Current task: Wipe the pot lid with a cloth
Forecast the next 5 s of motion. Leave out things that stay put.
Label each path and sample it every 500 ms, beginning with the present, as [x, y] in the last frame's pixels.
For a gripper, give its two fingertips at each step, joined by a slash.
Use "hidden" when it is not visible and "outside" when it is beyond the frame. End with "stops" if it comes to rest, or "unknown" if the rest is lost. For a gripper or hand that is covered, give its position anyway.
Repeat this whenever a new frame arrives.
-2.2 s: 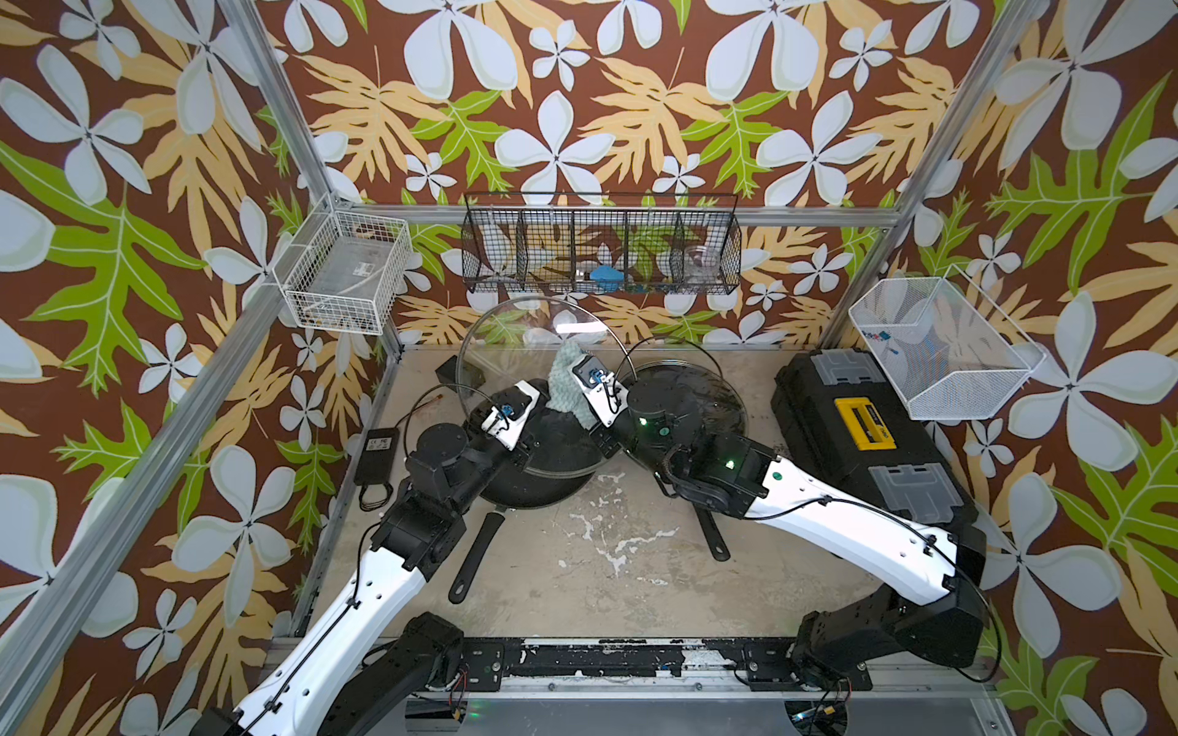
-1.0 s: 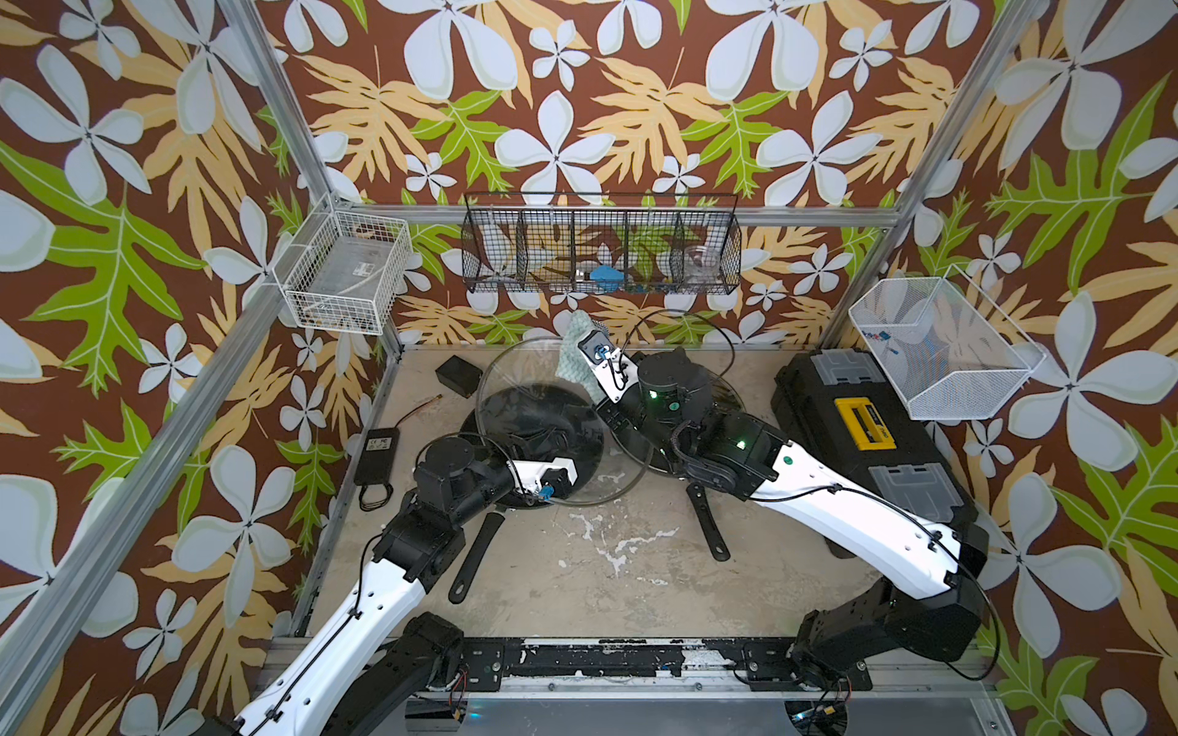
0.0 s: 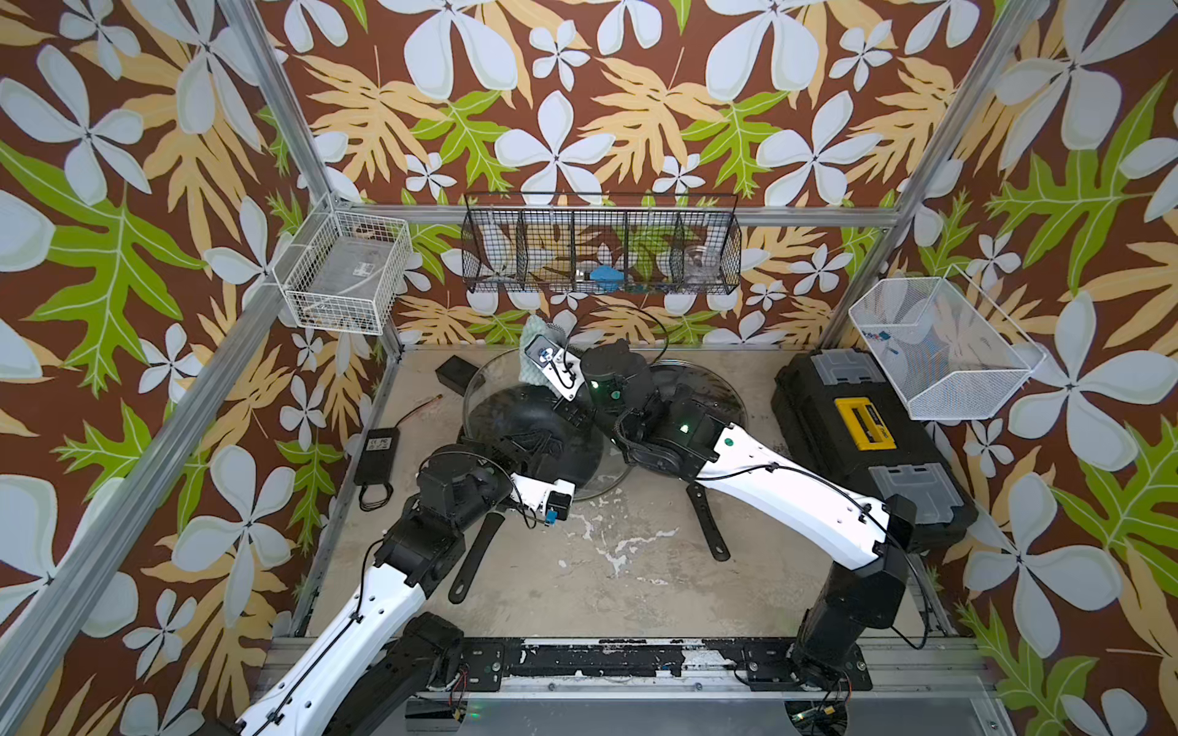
clear glass pot lid: [550, 421] [552, 421] [552, 423] [558, 429] [558, 426] [555, 421] [554, 416] [553, 409] [552, 403] [546, 390] [541, 377]
light green cloth: [541, 351] [510, 375] [495, 385] [527, 364] [534, 376] [536, 388] [548, 386] [565, 376] [582, 366] [580, 371] [572, 383]
left gripper: [543, 421]/[536, 443] [545, 423]/[536, 445] [545, 425]/[536, 447] [549, 429]/[540, 452] [546, 426]/[541, 448] [540, 421]/[541, 443] [535, 417]/[542, 437] [531, 412]/[545, 428] [526, 407]/[547, 420] [520, 395]/[542, 404] [514, 384]/[536, 389]
right gripper: [536, 362]/[545, 355] [506, 385]/[513, 377] [492, 392]/[500, 385] [524, 373]/[532, 366] [529, 386]/[538, 378] [531, 396]/[540, 389] [543, 393]/[553, 386] [563, 383]/[572, 376] [582, 374]/[591, 366] [578, 378]/[587, 370] [568, 388]/[577, 381]

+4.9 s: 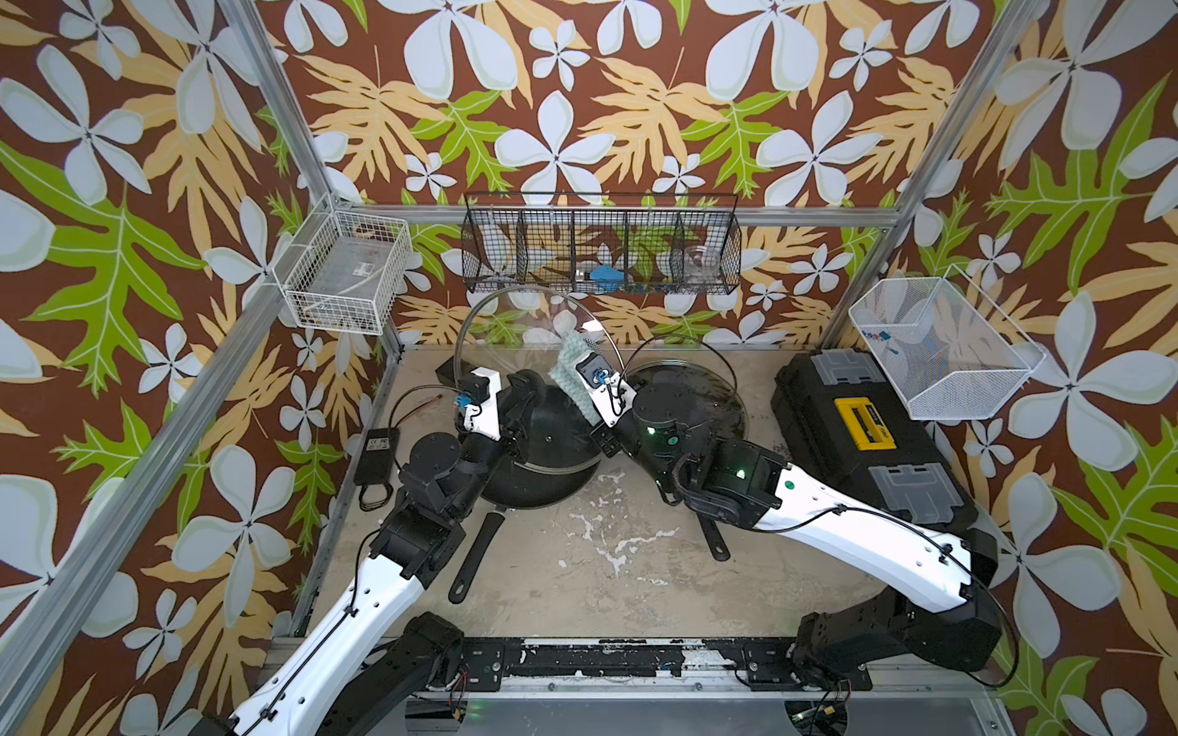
clear glass pot lid: [541, 379] [538, 368] [529, 365] [526, 361] [529, 365] [535, 368] [543, 382] [546, 392] [551, 405] stops
light green cloth: [578, 375] [549, 414] [544, 414] [545, 411] [555, 390] [558, 392] [565, 379] [575, 379] [561, 386] [554, 382] [539, 386]
left gripper: [515, 386]/[537, 392] [511, 374]/[531, 378] [504, 372]/[524, 374] [504, 367]/[524, 371] [504, 372]/[526, 376] [510, 374]/[532, 380] [521, 388]/[541, 401] [524, 397]/[541, 413] [533, 405]/[540, 427] stops
right gripper: [574, 381]/[583, 374] [542, 418]/[551, 410] [539, 416]/[548, 409] [541, 414]/[550, 407] [551, 396]/[561, 389] [554, 398]/[563, 390] [563, 388]/[572, 380] [570, 385]/[579, 378] [556, 395]/[565, 388] [549, 392]/[558, 385] [534, 397]/[542, 389]

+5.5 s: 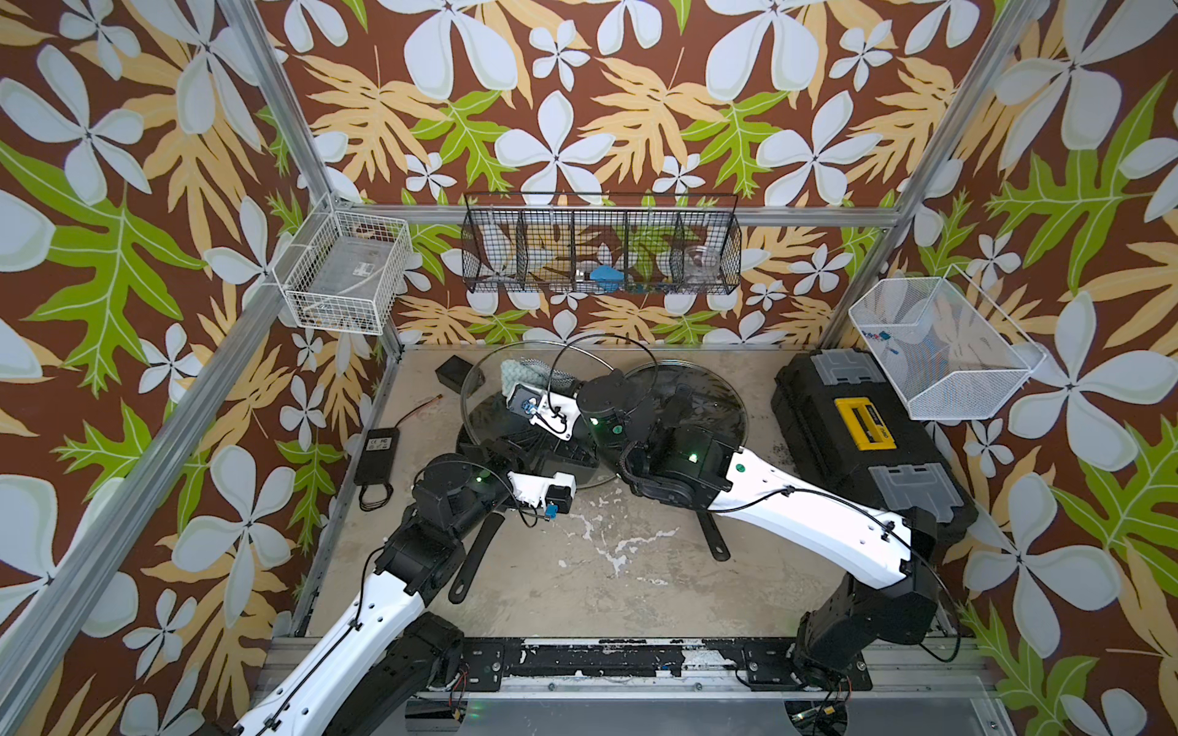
clear glass pot lid: [547, 416] [547, 419] [547, 420] [547, 420] [549, 419] [550, 410] [546, 403] [540, 392] [533, 375] [528, 374] [526, 364]
light green cloth: [525, 390] [502, 378] [495, 372] [530, 347] [555, 350] [534, 388] [572, 366] [568, 380] [549, 404] stops
left gripper: [536, 416]/[532, 438] [537, 419]/[532, 441] [537, 420]/[532, 442] [537, 420]/[533, 442] [537, 421]/[534, 443] [534, 412]/[537, 434] [525, 406]/[537, 425] [515, 397]/[535, 411] [507, 382]/[529, 389] [504, 381]/[526, 385] [503, 371]/[523, 375]
right gripper: [519, 401]/[526, 394] [498, 392]/[505, 385] [492, 387]/[499, 380] [523, 361]/[531, 353] [547, 363]/[556, 356] [528, 397]/[536, 390] [569, 373]/[578, 366] [563, 386]/[572, 378] [541, 412]/[551, 404] stops

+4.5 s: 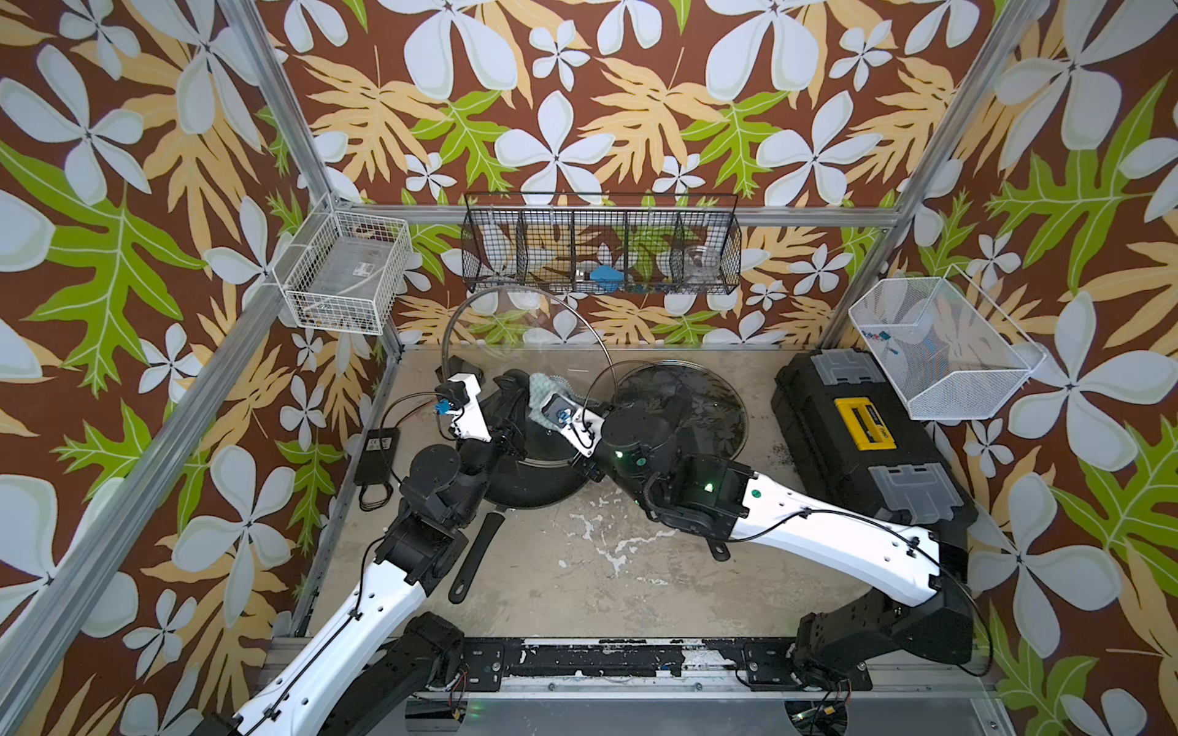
clear glass pot lid: [528, 374] [526, 364] [532, 362] [521, 360] [517, 367] [523, 380] [528, 394] [528, 414] [530, 428] [533, 435] [532, 444]
light green cloth: [550, 403] [546, 410] [541, 416] [585, 413] [616, 420] [624, 443] [631, 466] [629, 470] [633, 471] stops
left gripper: [504, 381]/[526, 385] [503, 371]/[523, 375] [506, 370]/[525, 374] [498, 369]/[519, 374] [498, 374]/[520, 379] [506, 384]/[528, 389] [513, 394]/[536, 399] [513, 410]/[536, 416] [515, 422]/[537, 427] [518, 427]/[541, 432] [517, 434]/[539, 440]
right gripper: [543, 410]/[552, 403] [538, 416]/[547, 408] [530, 423]/[539, 416] [580, 419]/[589, 411] [615, 425]/[624, 418] [624, 446]/[633, 439] [633, 467]/[642, 460] [630, 471]/[640, 464] [635, 472]/[644, 465] stops

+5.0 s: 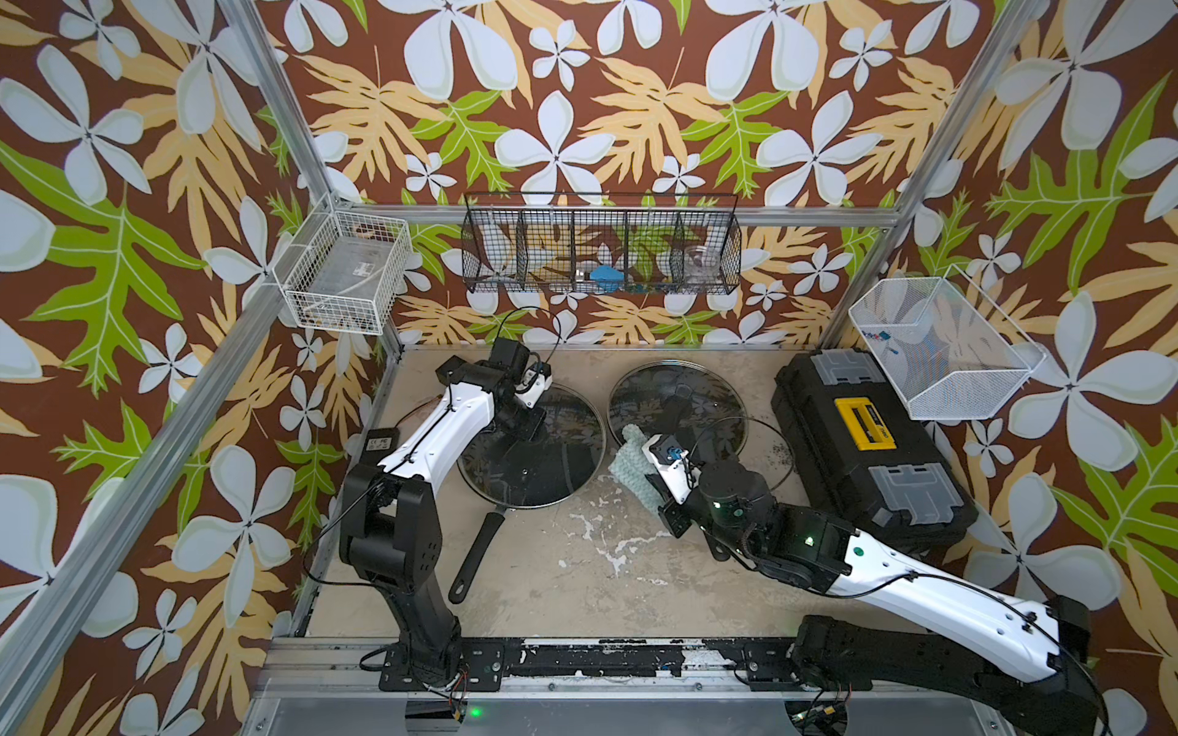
light green cloth: [639, 469] [639, 469] [639, 469] [639, 469] [639, 468] [645, 464] [686, 446] [755, 436] [766, 435] [778, 438] [780, 438]
left gripper: [517, 434]/[539, 440] [517, 434]/[539, 440] [512, 434]/[537, 442] [510, 434]/[539, 441] [510, 433]/[538, 440] [510, 427]/[540, 434] [544, 409]/[563, 421] [626, 388]/[622, 420] [660, 401]/[663, 426] [666, 415]/[692, 427] [661, 421]/[689, 432]
right gripper: [640, 471]/[650, 464] [640, 471]/[650, 464] [640, 471]/[650, 464] [640, 471]/[650, 463] [640, 469]/[650, 462] [646, 466]/[656, 459] [689, 452]/[699, 447] [757, 443]/[768, 442] [768, 443]/[779, 441] [778, 445]/[789, 443] [780, 445]/[791, 443]

